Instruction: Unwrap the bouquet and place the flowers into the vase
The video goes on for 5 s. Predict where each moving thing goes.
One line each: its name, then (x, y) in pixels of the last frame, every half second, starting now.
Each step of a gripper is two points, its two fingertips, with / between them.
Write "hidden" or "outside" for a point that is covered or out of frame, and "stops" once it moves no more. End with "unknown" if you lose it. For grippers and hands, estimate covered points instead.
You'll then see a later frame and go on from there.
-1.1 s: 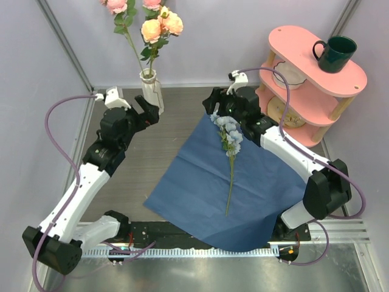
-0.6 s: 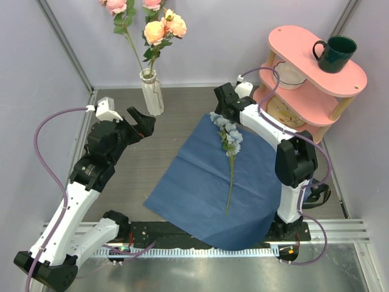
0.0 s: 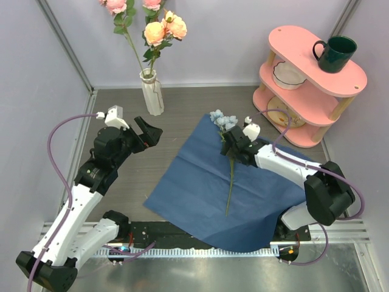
light blue flower stem: (229, 151) (232, 141) (235, 120) (232, 65) (189, 86) (186, 91) (179, 93) (148, 83) (117, 70) (93, 37) (92, 21)
robot's left gripper: (142, 136)/(161, 129) (143, 138)/(160, 131) (142, 138)/(160, 131) (149, 132)/(166, 130) (186, 122)/(197, 125) (191, 111)/(199, 116) (192, 111)/(193, 111) (165, 110)/(165, 110) (127, 80)/(127, 80) (96, 37)/(97, 36) (105, 24)/(106, 23)
robot's right gripper: (226, 152)/(241, 158) (224, 163)/(228, 164) (231, 134)/(232, 134) (219, 94)/(220, 94) (199, 120)/(199, 120) (196, 125)/(197, 125) (192, 129)/(192, 129) (193, 126)/(205, 115) (206, 115)/(221, 109) (209, 114)/(225, 108) (210, 114)/(225, 109)

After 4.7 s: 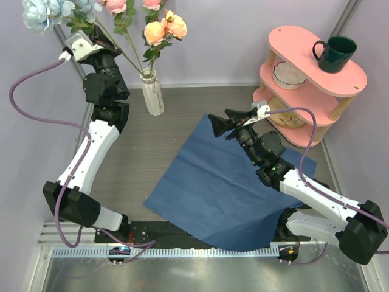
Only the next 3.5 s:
light blue flower stem: (80, 20) (104, 22) (114, 28) (119, 40) (123, 52) (128, 64) stops
robot's left gripper: (95, 26)/(96, 26) (112, 22)/(112, 22) (120, 31)/(121, 30) (130, 59)/(130, 58) (127, 70)/(137, 63) (118, 87)/(134, 72) (133, 115)/(149, 105) (180, 154)/(192, 155)
robot's right gripper: (210, 115)/(226, 109) (209, 115)/(224, 110) (208, 115)/(223, 110) (209, 114)/(223, 109) (208, 114)/(223, 110) (208, 114)/(223, 110) (208, 107)/(224, 106) (220, 121)/(239, 122)

